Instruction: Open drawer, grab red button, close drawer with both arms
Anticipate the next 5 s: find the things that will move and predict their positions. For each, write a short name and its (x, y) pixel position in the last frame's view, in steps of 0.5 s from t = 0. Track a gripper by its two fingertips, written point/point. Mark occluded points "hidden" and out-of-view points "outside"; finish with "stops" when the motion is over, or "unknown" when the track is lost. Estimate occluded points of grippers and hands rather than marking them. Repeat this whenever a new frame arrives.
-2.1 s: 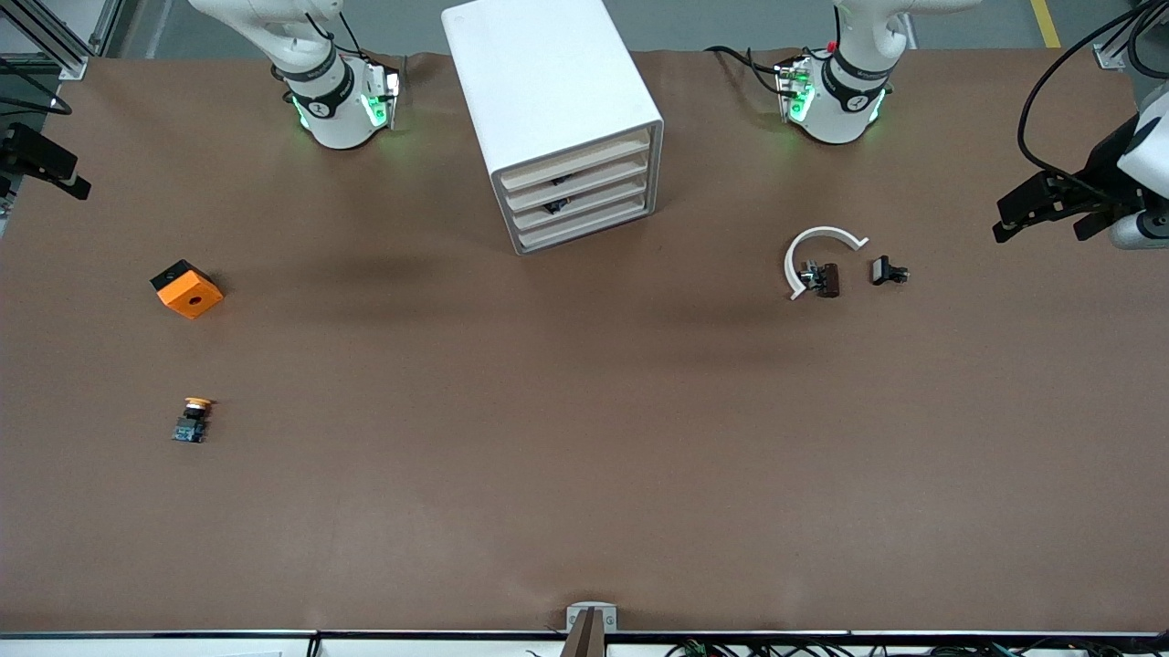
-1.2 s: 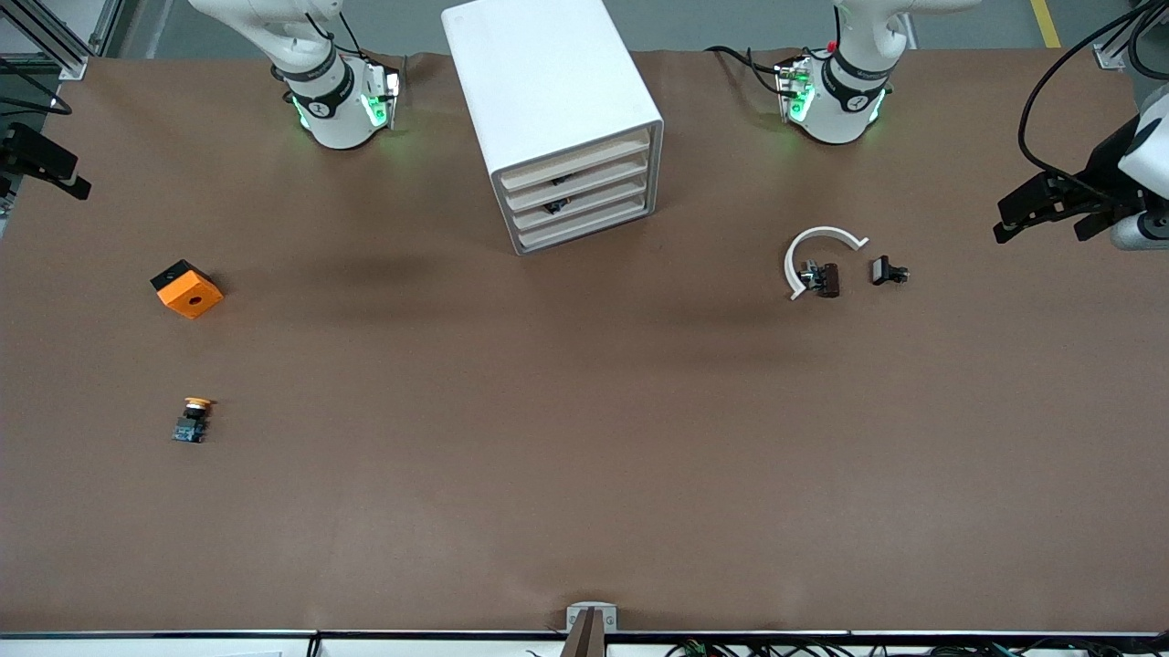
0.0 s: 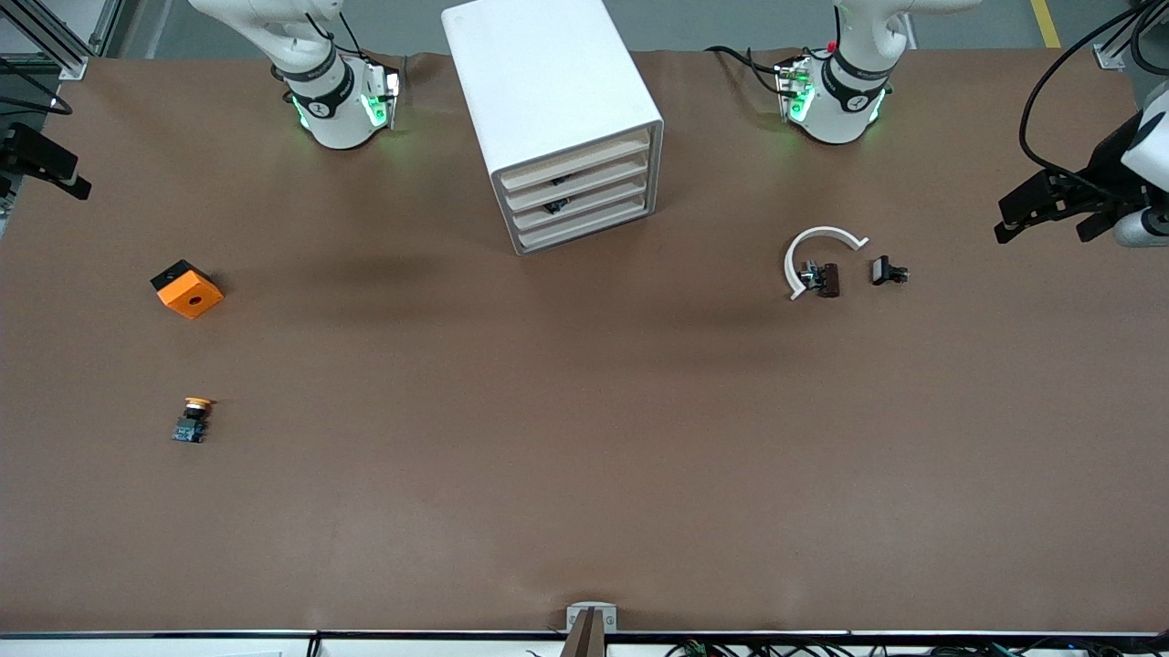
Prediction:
robot's left gripper: (1000, 238)/(1076, 236) (996, 242)/(1072, 240) (969, 266)/(1040, 265) (906, 311)/(967, 304) (831, 328)/(882, 303) (724, 321)/(761, 280) (656, 311)/(680, 261) (631, 260)/(646, 215) (630, 230)/(638, 197) (625, 193)/(627, 174) (626, 166)/(627, 156)

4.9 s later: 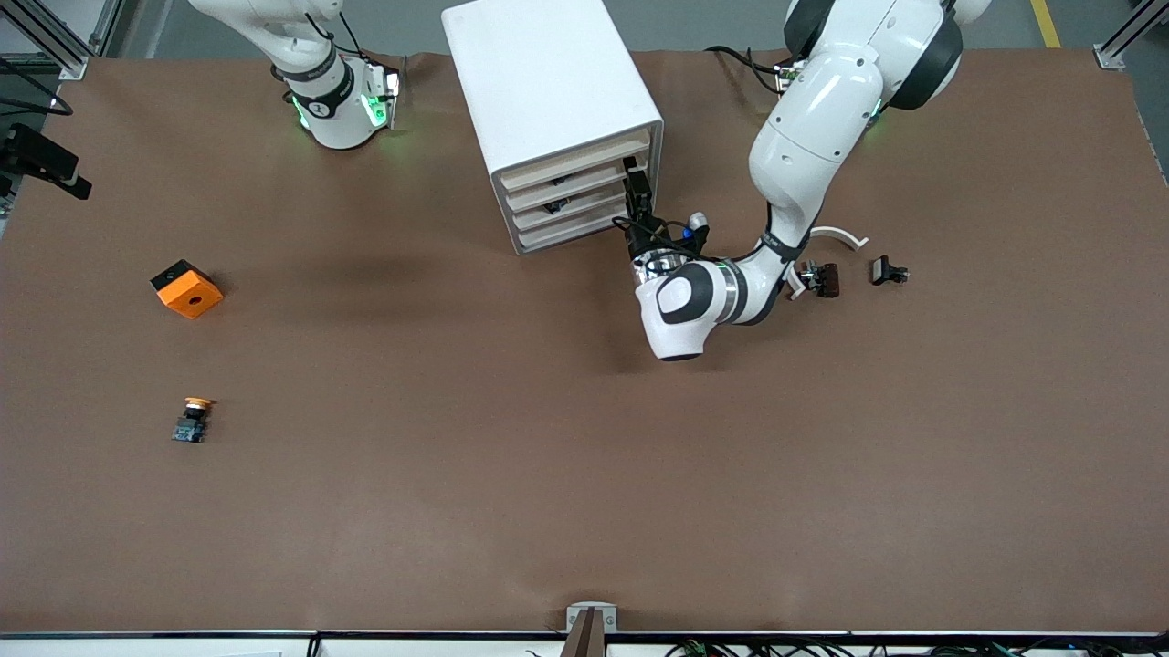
white drawer: (564, 146) (564, 146) (580, 187) (588, 208) stops
robot's left gripper: (626, 172)/(627, 157) (626, 157)/(627, 154) (644, 188)/(644, 185) (660, 217)/(662, 210) (658, 233)/(668, 209) (664, 257)/(690, 223) (679, 319)/(710, 280) (693, 383)/(727, 347) (694, 423)/(731, 391) (690, 432)/(733, 403) (680, 428)/(726, 401)
robot's right gripper: (12, 190)/(87, 193) (6, 191)/(81, 194) (38, 241)/(109, 242) (55, 282)/(122, 285) (105, 281)/(167, 292) (226, 241)/(281, 269) (377, 206)/(426, 241) (491, 188)/(538, 220) (530, 194)/(575, 226) (541, 205)/(583, 237) (556, 216)/(596, 248)

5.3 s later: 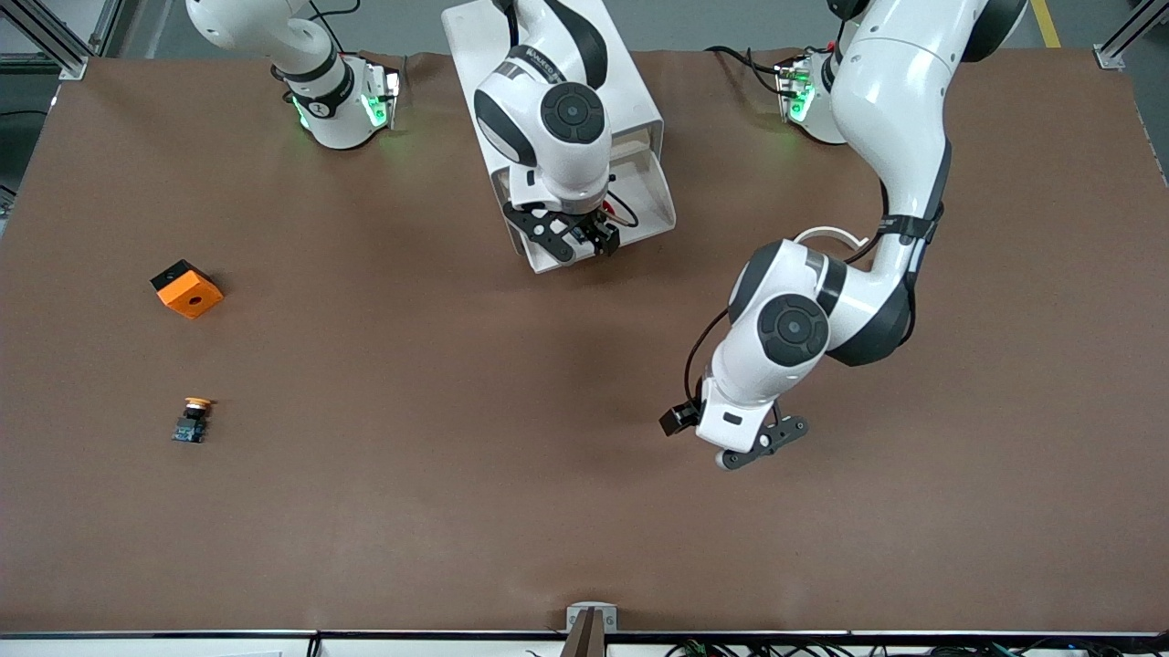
red push button: (590, 223) (590, 223) (590, 223) (598, 225) (604, 226) (600, 228) (545, 265) (413, 333) (286, 381) (244, 401) (241, 412)
robot's left gripper: (675, 427)/(723, 404) (668, 417)/(717, 395) (674, 416)/(725, 396) (677, 417)/(727, 396) (680, 419)/(730, 397) (680, 415)/(730, 394) (668, 395)/(719, 376) (630, 348)/(681, 335) (610, 321)/(662, 312) (587, 303)/(638, 297) (575, 278)/(625, 275)
robot's right gripper: (557, 216)/(597, 247) (563, 218)/(602, 249) (568, 218)/(606, 248) (579, 226)/(601, 244) (582, 228)/(599, 242) (581, 226)/(598, 241) (535, 262)/(554, 276) (392, 348)/(415, 360) (254, 408)/(276, 415) (222, 415)/(242, 421) (220, 426)/(241, 431)

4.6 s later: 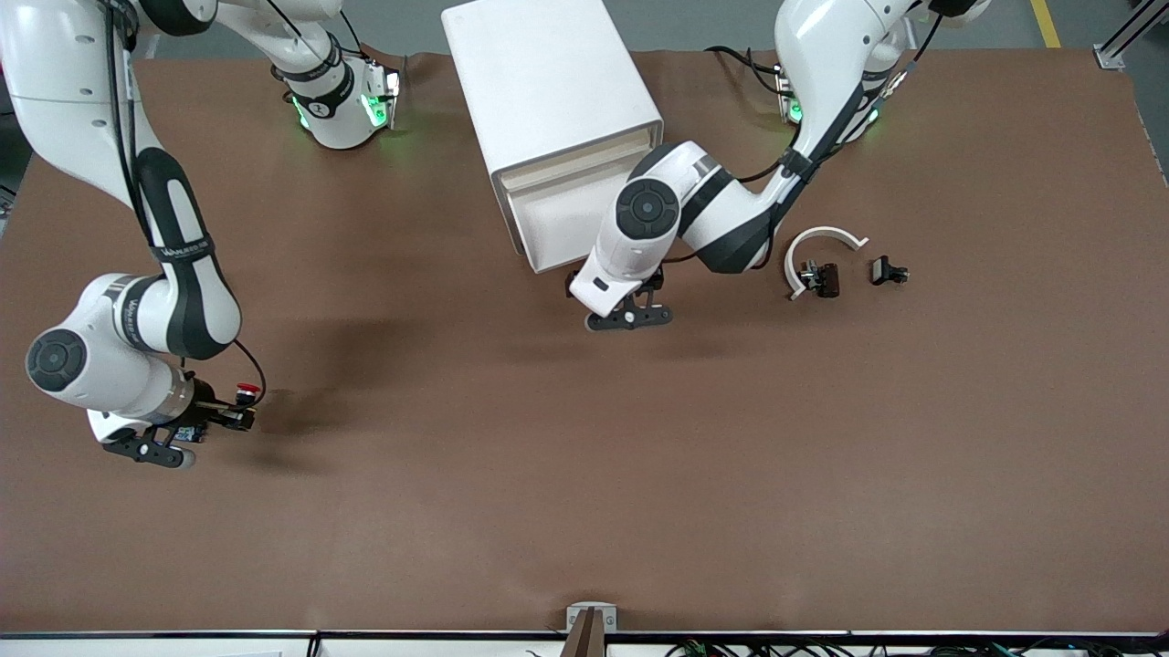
white drawer: (588, 210) (588, 210) (583, 196) (578, 185) (576, 179) (574, 174) (568, 154) stops
robot's left gripper: (584, 297)/(634, 292) (574, 274)/(624, 271) (567, 255)/(616, 254) (552, 238)/(600, 236) (554, 241)/(602, 236) (548, 231)/(595, 224) (540, 213)/(587, 208) (538, 211)/(585, 205) (535, 218)/(582, 211) (580, 296)/(628, 281) (755, 354)/(800, 325)
robot's right gripper: (225, 417)/(245, 422) (220, 427)/(241, 432) (218, 433)/(238, 438) (217, 434)/(239, 439) (196, 432)/(242, 444) (169, 409)/(220, 421) (114, 343)/(171, 354) (47, 258)/(111, 263) (46, 257)/(115, 258) (41, 254)/(113, 254) (3, 244)/(81, 248)

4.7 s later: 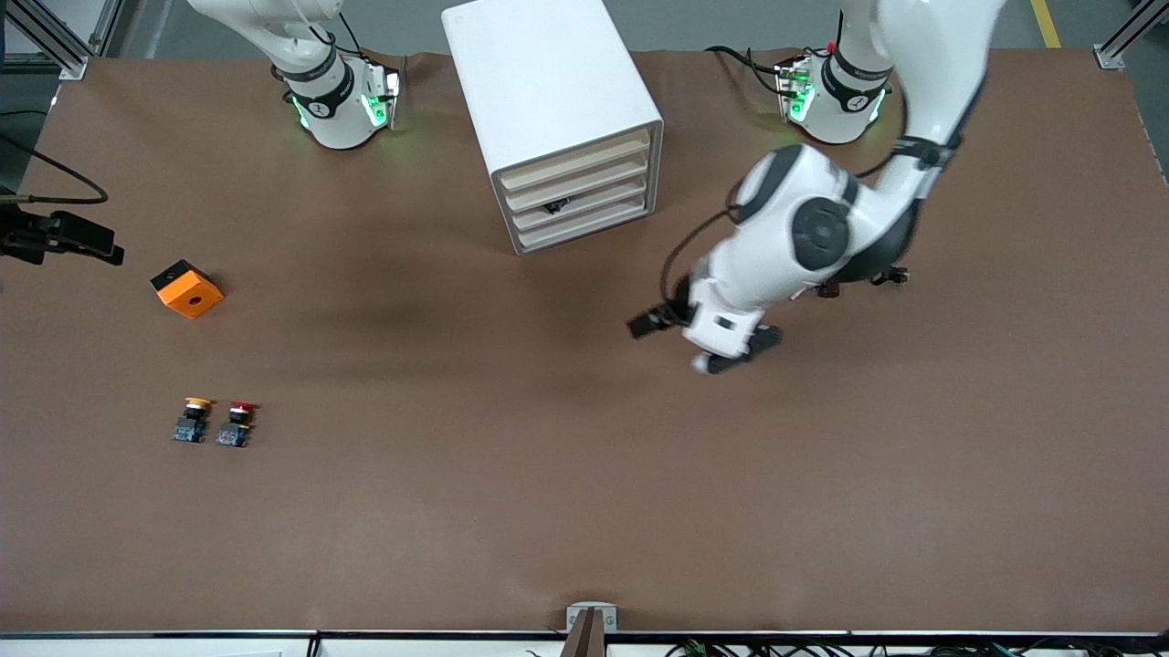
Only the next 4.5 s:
robot's left gripper: (629, 328)/(675, 309) (809, 365)/(852, 332) (840, 374)/(881, 339) (853, 368)/(909, 360) (944, 336)/(1005, 332) (957, 297)/(1023, 292) (970, 274)/(1038, 268) (969, 270)/(1037, 266) (1021, 289)/(1099, 284) (1011, 274)/(1087, 269)
robot's right gripper: (45, 256)/(118, 257) outside/(77, 239) outside/(63, 213) (0, 201)/(80, 203) (21, 183)/(97, 186) stops

